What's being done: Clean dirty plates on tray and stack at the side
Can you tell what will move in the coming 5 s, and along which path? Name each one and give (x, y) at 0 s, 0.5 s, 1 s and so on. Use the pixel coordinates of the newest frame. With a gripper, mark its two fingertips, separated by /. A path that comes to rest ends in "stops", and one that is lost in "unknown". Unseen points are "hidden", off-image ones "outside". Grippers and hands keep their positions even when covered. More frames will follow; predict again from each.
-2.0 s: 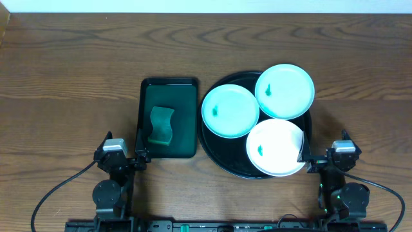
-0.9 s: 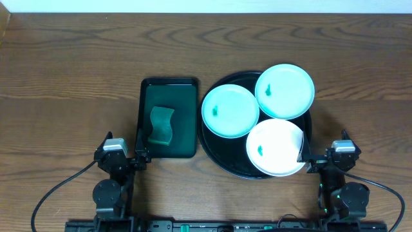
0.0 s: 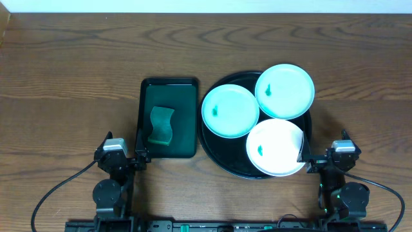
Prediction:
robot's left gripper: (111, 133)/(139, 131) (111, 133)/(139, 131) (111, 133)/(139, 131) (111, 133)/(139, 131) (111, 133)/(139, 131) (111, 133)/(139, 131) (111, 133)/(139, 131) (111, 133)/(139, 131) (111, 133)/(139, 131) (117, 133)/(143, 131) (117, 122)/(145, 119)

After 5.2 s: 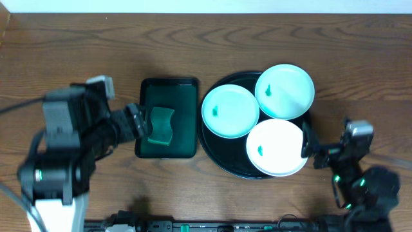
robot's left gripper: (115, 114)/(144, 109) (134, 120)/(144, 117) (142, 133)/(143, 133) (141, 135)/(142, 135) (138, 134)/(140, 134) (138, 134)/(140, 133) (138, 134)/(140, 133) (138, 134)/(140, 133) (138, 134)/(140, 133) (138, 134)/(140, 133) (135, 128)/(142, 126)
robot's right gripper: (305, 124)/(342, 119) (289, 109)/(320, 109) (279, 111)/(293, 112) (266, 110)/(283, 110) (264, 102)/(275, 102) (261, 105)/(270, 105) (257, 110)/(263, 110) (255, 111)/(261, 111) (258, 111)/(262, 112) (257, 114)/(258, 114) (257, 114)/(259, 114)

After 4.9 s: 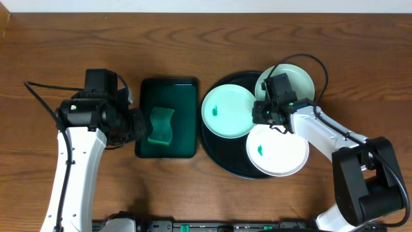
green sponge: (161, 126) (161, 126) (161, 126) (161, 126) (161, 126) (161, 126) (161, 126) (161, 126) (160, 125) (157, 120) (153, 114)
robot's left gripper: (136, 131)/(141, 130) (135, 121)/(147, 118) (154, 122)/(166, 121) (156, 125)/(168, 124) (157, 125)/(168, 124) (157, 126)/(168, 125) (157, 126)/(168, 125) (157, 126)/(168, 125) (160, 127)/(162, 126) (154, 111)/(156, 111) (151, 111)/(153, 111)

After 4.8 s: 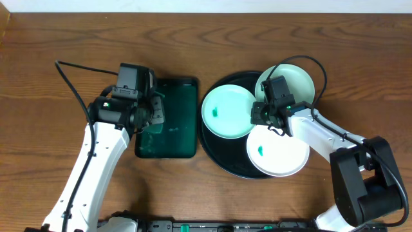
green sponge: (153, 113) (153, 114) (153, 114) (153, 114) (154, 114) (157, 116) (163, 122) (165, 123) (165, 123) (165, 124) (164, 121)
robot's left gripper: (151, 111)/(153, 110) (151, 111)/(153, 111) (151, 111)/(153, 111) (151, 111)/(153, 111) (151, 111)/(153, 111) (156, 114)/(157, 114) (160, 122)/(167, 121) (158, 123)/(169, 122) (161, 122)/(169, 121) (165, 124)/(167, 123) (160, 112)/(162, 111)

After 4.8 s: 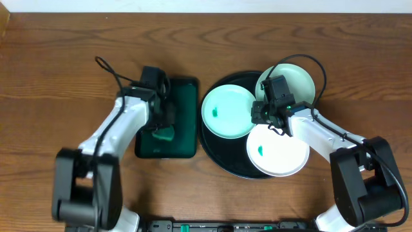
green sponge: (165, 122) (163, 119) (161, 115) (158, 111) (158, 111) (158, 113) (157, 116) (157, 120) stops
robot's left gripper: (164, 122)/(165, 122) (156, 110)/(157, 110) (156, 110)/(157, 110) (156, 111)/(157, 110) (156, 111)/(157, 111) (155, 111)/(156, 111) (153, 116)/(155, 116) (156, 123)/(157, 123) stops

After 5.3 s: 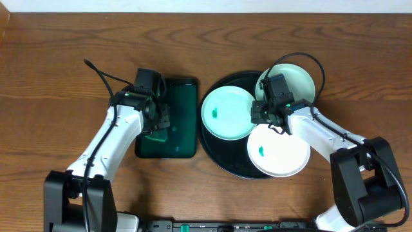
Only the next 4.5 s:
green sponge: (158, 122) (157, 116) (156, 109) (171, 99) (192, 94) (206, 101) (216, 107) (216, 109) (218, 111) (219, 111)
robot's left gripper: (156, 122)/(158, 122) (156, 122)/(158, 122) (155, 121)/(156, 121) (162, 96)/(163, 95) (204, 92)/(205, 92) (210, 105)/(211, 105) (216, 104)/(217, 104) (212, 108)/(213, 108) (215, 111)/(216, 111) (216, 111)/(217, 111)

